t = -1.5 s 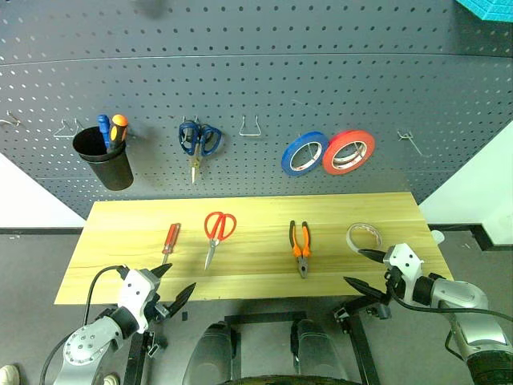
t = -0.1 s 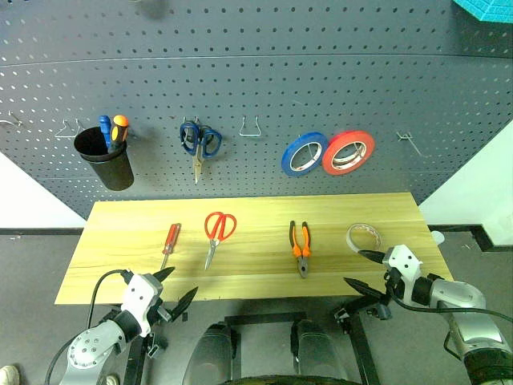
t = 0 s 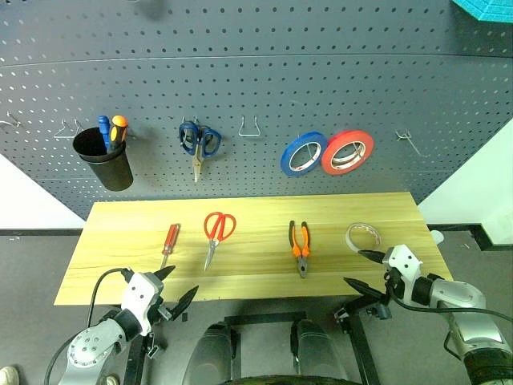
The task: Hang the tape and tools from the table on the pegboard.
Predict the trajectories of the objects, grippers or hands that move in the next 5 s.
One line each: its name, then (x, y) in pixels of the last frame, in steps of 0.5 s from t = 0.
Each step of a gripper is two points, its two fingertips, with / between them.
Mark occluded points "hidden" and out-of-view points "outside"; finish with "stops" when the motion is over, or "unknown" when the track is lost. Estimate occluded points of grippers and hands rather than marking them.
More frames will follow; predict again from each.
white tape roll: (364, 238) (360, 237) (357, 237) (357, 237) (360, 233) (375, 213) (401, 161) (392, 144) (383, 143) (377, 143) (376, 142)
orange and black pliers: (300, 248) (298, 248) (296, 248) (296, 248) (296, 248) (295, 247) (291, 246) stops
red-handled scissors: (217, 235) (215, 236) (213, 237) (213, 237) (213, 238) (211, 238) (207, 240) stops
red-handled screwdriver: (167, 250) (165, 252) (163, 254) (163, 254) (162, 255) (161, 256) (156, 259) stops
left gripper: (176, 265)/(200, 285) (207, 254)/(225, 278) (238, 242)/(250, 271) (245, 242)/(256, 272) (250, 238)/(261, 268) (255, 218)/(270, 247) (270, 205)/(285, 235) (267, 199)/(283, 230) (255, 201)/(272, 232) (216, 221)/(228, 246) (207, 223)/(220, 249)
right gripper: (358, 251)/(343, 278) (362, 243)/(345, 266) (366, 235)/(347, 255) (357, 238)/(343, 258) (354, 240)/(347, 253) (366, 224)/(360, 231) (385, 175)/(382, 181) (379, 157)/(375, 165) (370, 167)/(359, 185) (319, 229)/(308, 249) (303, 240)/(290, 252)

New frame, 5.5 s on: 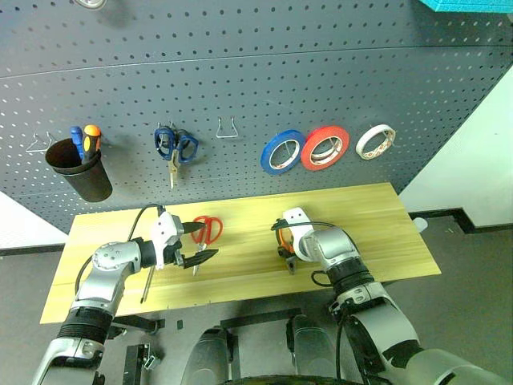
white tape roll: (375, 142) (375, 142) (376, 140) (380, 138) (388, 129) (394, 120) (394, 120) (395, 119) (398, 122) (398, 124) (394, 126)
orange and black pliers: (287, 245) (288, 243) (274, 226) (227, 144) (215, 59) (207, 50) (207, 63) (221, 96) (230, 96) stops
red-handled scissors: (204, 240) (204, 240) (203, 239) (204, 236) (203, 230) (200, 225) (200, 225) (201, 225) stops
red-handled screwdriver: (153, 260) (153, 260) (152, 260) (152, 257) (151, 252) (147, 249) (147, 249) (148, 248) (153, 245) stops
left gripper: (206, 225)/(219, 250) (207, 225)/(219, 250) (176, 209)/(196, 232) (142, 197)/(170, 217) (136, 189)/(171, 209) (140, 184)/(176, 205) (141, 188)/(175, 209) (142, 208)/(175, 224) (171, 233)/(202, 238) (192, 235)/(218, 239) (196, 234)/(208, 237)
right gripper: (290, 245)/(279, 251) (288, 244)/(280, 246) (277, 229)/(269, 234) (243, 146)/(226, 163) (233, 59)/(204, 84) (224, 46)/(193, 71) (220, 54)/(192, 81) (244, 82)/(216, 132) (289, 166)/(277, 210) (298, 186)/(285, 225) (308, 219)/(298, 257)

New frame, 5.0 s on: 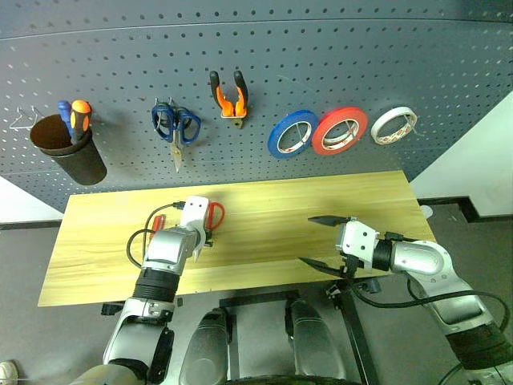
white tape roll: (394, 126) (395, 127) (396, 127) (397, 130) (395, 135) (395, 135) (395, 136) (394, 136) (394, 136) (387, 134) (391, 136)
orange and black pliers: (231, 99) (232, 100) (234, 100) (238, 102) (240, 106) (240, 106) (241, 107) (240, 107) (240, 107) (233, 108) (237, 108)
red-handled scissors: (205, 225) (194, 225) (181, 225) (139, 177) (134, 129) (155, 139) (170, 145) (177, 144) (176, 147) (167, 148) (173, 146)
red-handled screwdriver: (153, 246) (154, 246) (155, 246) (157, 245) (158, 247) (158, 247) (159, 247) (158, 248) (156, 248) (141, 236) (99, 166)
left gripper: (196, 234)/(208, 237) (189, 234)/(196, 235) (179, 233)/(184, 235) (139, 192)/(150, 196) (136, 145)/(149, 150) (153, 155)/(166, 160) (138, 191)/(165, 196) (140, 226)/(168, 231) (150, 235)/(163, 237) (143, 220)/(151, 222) (93, 151)/(106, 154)
right gripper: (308, 219)/(298, 257) (312, 215)/(303, 252) (316, 207)/(306, 242) (308, 168)/(295, 208) (300, 162)/(287, 203) (300, 161)/(286, 201) (299, 165)/(285, 205) (296, 175)/(283, 214) (299, 180)/(285, 218) (302, 168)/(287, 207) (298, 149)/(284, 189)

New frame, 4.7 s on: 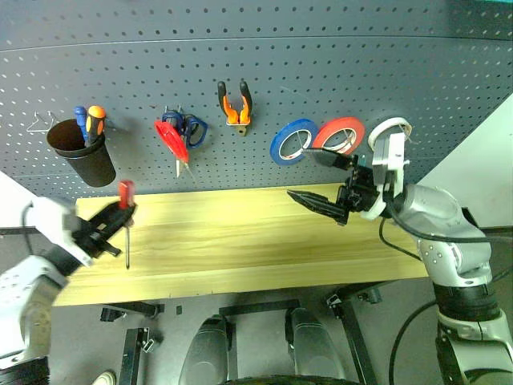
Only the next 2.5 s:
red-handled screwdriver: (127, 215) (80, 134) (34, 53) (83, 127) (90, 144) (93, 148)
left gripper: (127, 201)/(136, 205) (71, 117)/(86, 120) (16, 32)/(36, 35) (53, 116)/(90, 133) (93, 202)/(128, 223) (131, 272)/(158, 290)
right gripper: (301, 151)/(286, 191) (297, 148)/(283, 188) (293, 145)/(281, 185) (306, 171)/(294, 208) (329, 205)/(316, 237) (362, 244)/(347, 269)

